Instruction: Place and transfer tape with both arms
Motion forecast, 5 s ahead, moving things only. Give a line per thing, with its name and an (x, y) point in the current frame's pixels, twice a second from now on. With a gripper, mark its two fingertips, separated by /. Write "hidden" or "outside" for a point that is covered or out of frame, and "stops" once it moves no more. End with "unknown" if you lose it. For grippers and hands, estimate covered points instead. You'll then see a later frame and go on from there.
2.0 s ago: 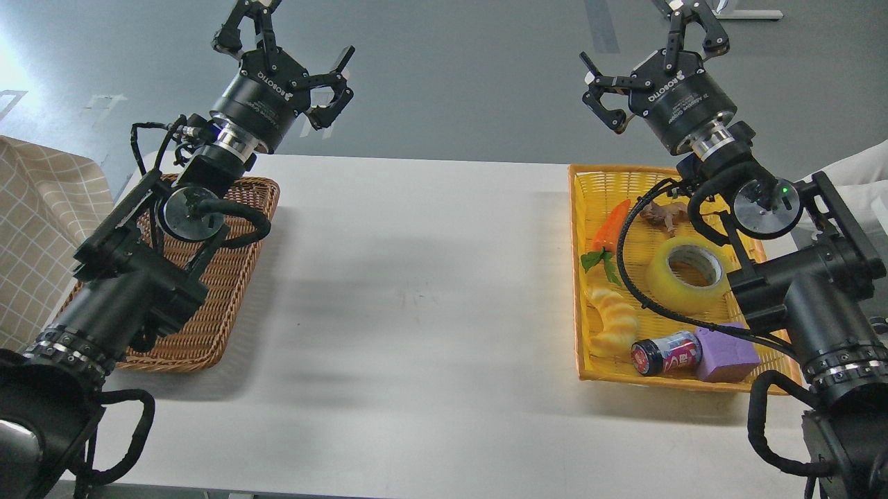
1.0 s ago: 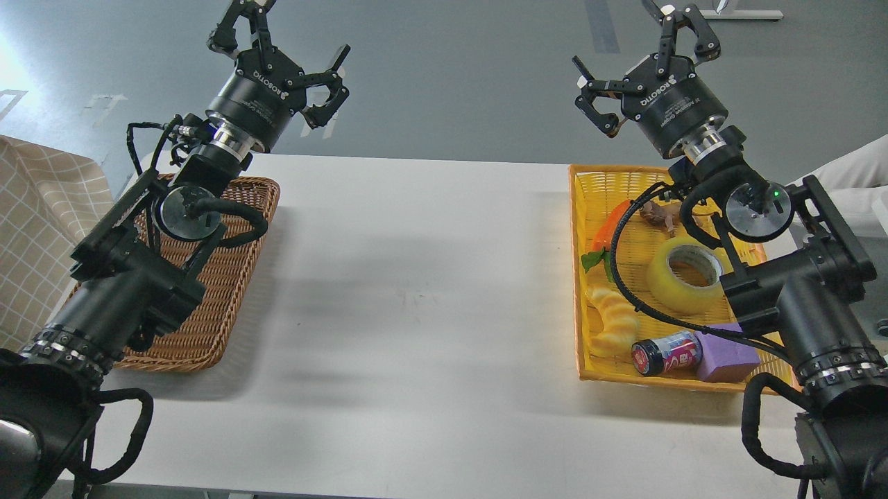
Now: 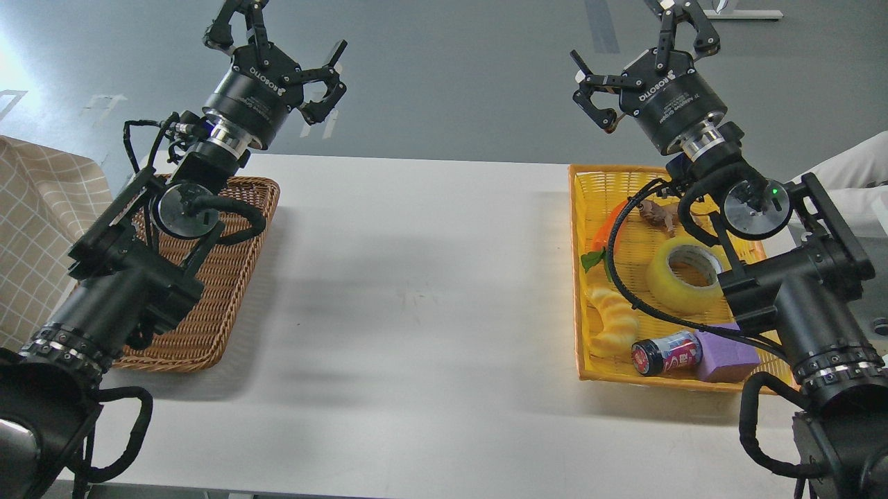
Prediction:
robot's right gripper: outside/(579, 47) outside/(577, 46) outside/(577, 44) (593, 18)/(545, 83) (560, 59)/(559, 125) (626, 85)/(662, 120) (677, 114)/(726, 133) (691, 184)/(745, 193) (700, 214)/(753, 220) (700, 236)/(748, 240) (693, 252)/(739, 257)

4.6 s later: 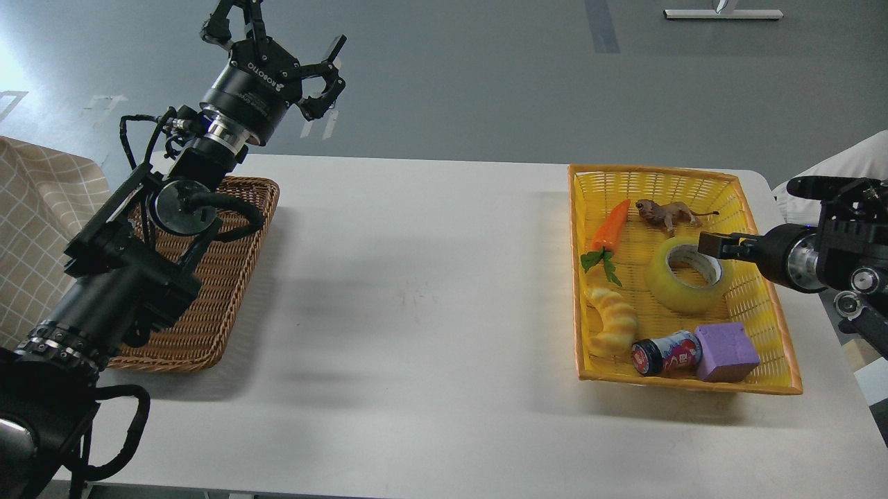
yellow tape roll: (688, 273) (688, 273) (688, 273) (688, 273) (681, 265) (662, 219) (586, 150) (493, 180) (440, 229) (443, 249) (450, 257)
robot's left gripper: outside/(336, 34) outside/(335, 36) outside/(335, 36) outside/(334, 36) outside/(333, 33) outside/(332, 28) outside/(324, 24) outside/(320, 19) outside/(324, 22) stops
robot's right gripper: (700, 239)/(748, 242) (693, 255)/(739, 260) (690, 260)/(730, 266) (693, 267)/(723, 271) (711, 263)/(711, 263) (702, 208)/(702, 208) (616, 141)/(616, 141) (517, 170)/(517, 170) (457, 222)/(457, 222) (470, 241)/(470, 241) (486, 247)/(486, 247)

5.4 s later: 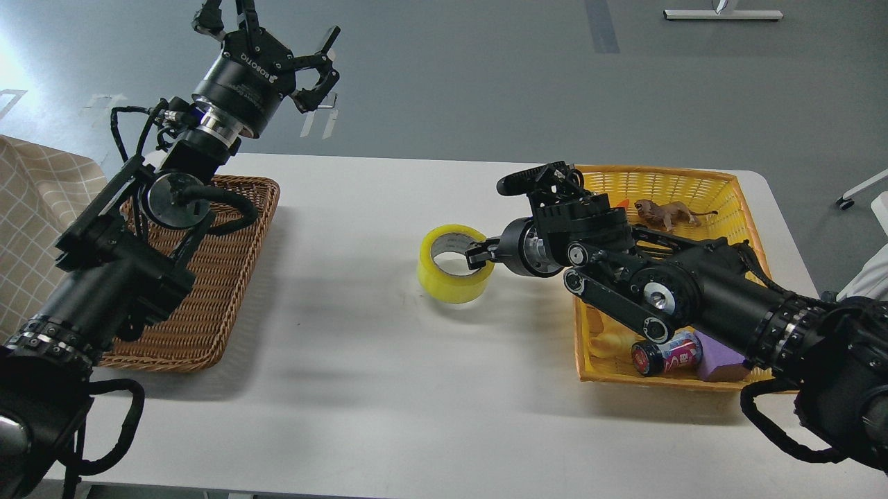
yellow tape roll: (455, 263) (454, 280) (454, 287) stops
robot's left gripper: outside/(330, 25) outside/(328, 27) outside/(328, 27) outside/(327, 25) outside/(328, 25) outside/(330, 32) outside/(330, 33) outside/(327, 33) outside/(322, 31) outside/(324, 24) outside/(354, 18)
robot's right gripper: (477, 252)/(477, 252) (472, 264)/(472, 264) (476, 273)/(476, 273) (459, 278)/(492, 267) (442, 277)/(488, 260) (428, 227)/(479, 210) (528, 72)/(578, 84) outside outside outside outside/(740, 22)

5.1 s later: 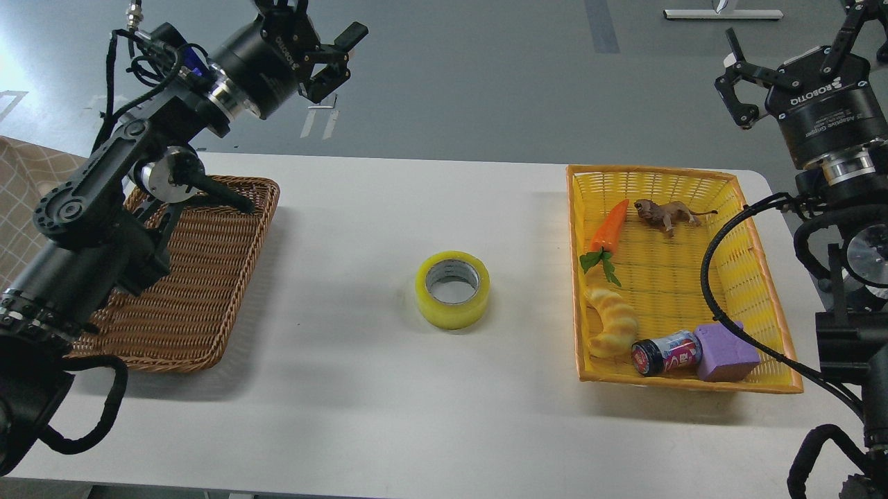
robot's left gripper: outside/(362, 24) (409, 35)/(394, 82) (411, 60)/(377, 84) (412, 139)/(366, 128) (407, 193)/(361, 170) (432, 228)/(387, 201) (454, 244)/(411, 216) (461, 262)/(418, 235) (462, 269)/(423, 244) (457, 271)/(420, 247) (444, 276)/(414, 257)
robot's right gripper: outside/(739, 25) outside/(728, 37) outside/(715, 35) outside/(706, 46) (765, 37)/(686, 83) (761, 53)/(685, 97) (760, 62)/(685, 104) stops

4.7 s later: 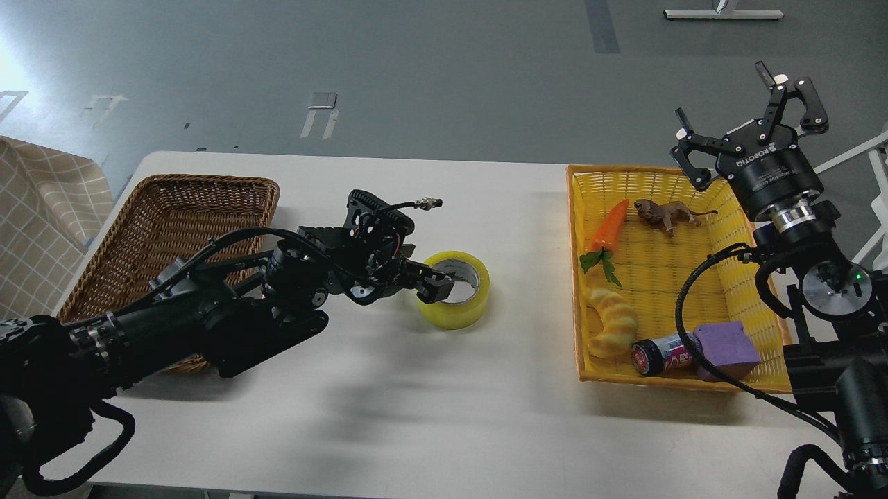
yellow tape roll: (452, 290) (449, 290) (444, 290) (426, 231) (362, 168) (263, 186) (198, 227) (178, 262) (176, 270) (178, 277) (179, 280)
robot's left gripper: (450, 277)/(414, 253) (437, 274)/(413, 259) (421, 276)/(421, 276) (421, 219)/(421, 219) (350, 151)/(350, 151) (228, 154)/(228, 154) (168, 219)/(168, 219) (151, 246)/(151, 246) (156, 256)/(156, 256) (174, 264)/(134, 247) (197, 178)/(151, 162)

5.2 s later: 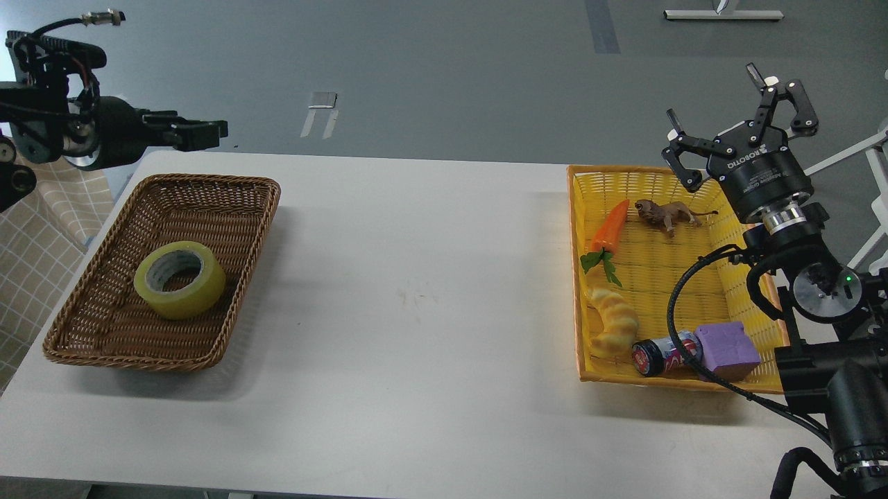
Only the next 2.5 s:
robot's left gripper: (240, 107)/(195, 102) outside outside outside outside/(392, 4) outside/(395, 4)
robot's right gripper: (753, 64)/(678, 105) (775, 26)/(696, 73) outside/(688, 24) outside/(636, 8) outside/(628, 20) outside/(624, 23)

